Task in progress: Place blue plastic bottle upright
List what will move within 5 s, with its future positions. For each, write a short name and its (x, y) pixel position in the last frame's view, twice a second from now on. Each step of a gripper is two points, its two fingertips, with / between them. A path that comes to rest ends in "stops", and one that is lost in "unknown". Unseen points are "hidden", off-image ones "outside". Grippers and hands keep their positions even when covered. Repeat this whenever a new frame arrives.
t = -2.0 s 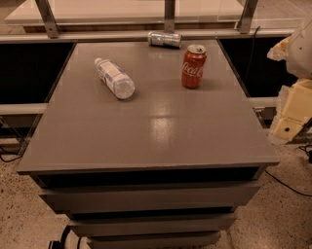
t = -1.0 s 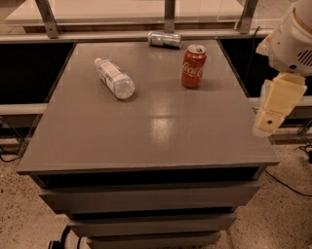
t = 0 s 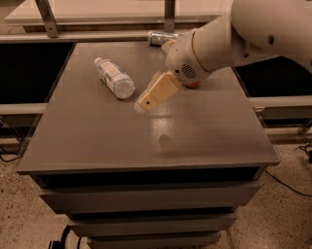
robot gripper: (139, 109)/(138, 102) (125, 106)/(126, 100) (115, 101)/(117, 94) (106, 94)/(110, 88) (101, 90)/(106, 84) (97, 90)/(106, 81) (94, 91)/(106, 78) (93, 92)/(108, 77) (91, 91)/(109, 75) (90, 90)/(110, 73) (87, 88)/(111, 71)

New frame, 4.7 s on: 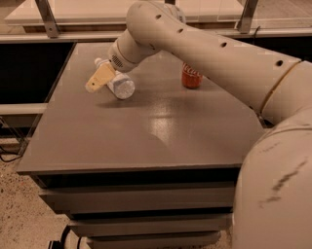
clear plastic bottle with blue label: (115, 79) (115, 79) (115, 79) (115, 79) (115, 79) (115, 79) (114, 80) (117, 80) (124, 81) (127, 87) (125, 86)
robot gripper: (89, 89)/(111, 72) (86, 87)/(112, 70) (84, 86)/(114, 69) (84, 88)/(115, 68) (85, 87)/(116, 68) (90, 85)/(114, 69) (95, 83)/(110, 71) (98, 83)/(110, 71) (105, 84)/(116, 71) (107, 89)/(115, 75) (105, 83)/(113, 71)

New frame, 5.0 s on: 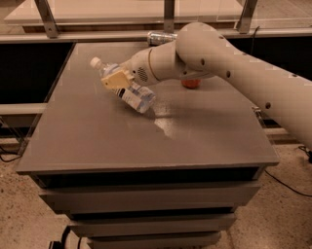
clear plastic bottle with blue label: (125, 86) (125, 86) (126, 80) (126, 69) (123, 55) (130, 56) (142, 59) (151, 62) (158, 59) (169, 54) (182, 50)
robot gripper: (105, 83)/(113, 71) (104, 84)/(113, 71) (106, 78)/(114, 63) (105, 69)/(115, 50) (101, 58)/(114, 35) (110, 57)/(121, 34) (123, 60)/(134, 36) (132, 62)/(144, 39) (141, 58)/(153, 36) (155, 50)/(168, 32) (170, 45)/(184, 29)

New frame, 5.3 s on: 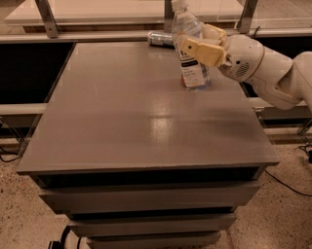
clear plastic bottle with blue label: (191, 47) (203, 50) (213, 56) (221, 63) (230, 70) (236, 74) (239, 80) (238, 84) (239, 87) (241, 89) (243, 91)
robot gripper: (181, 43)/(195, 27) (195, 45)/(210, 31) (207, 51)/(221, 38) (217, 58)/(230, 46) (226, 65)/(239, 54) (234, 70)/(245, 59) (238, 76)/(249, 65) (239, 81)/(249, 70) (240, 88)/(250, 71) (244, 100)/(252, 70) (253, 121)/(254, 68)

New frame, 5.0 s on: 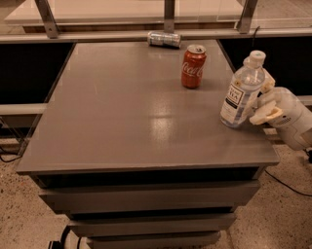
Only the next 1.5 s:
robot gripper: (253, 121)/(254, 68) (258, 118)/(257, 63) (264, 116)/(260, 58) (268, 114)/(261, 54)

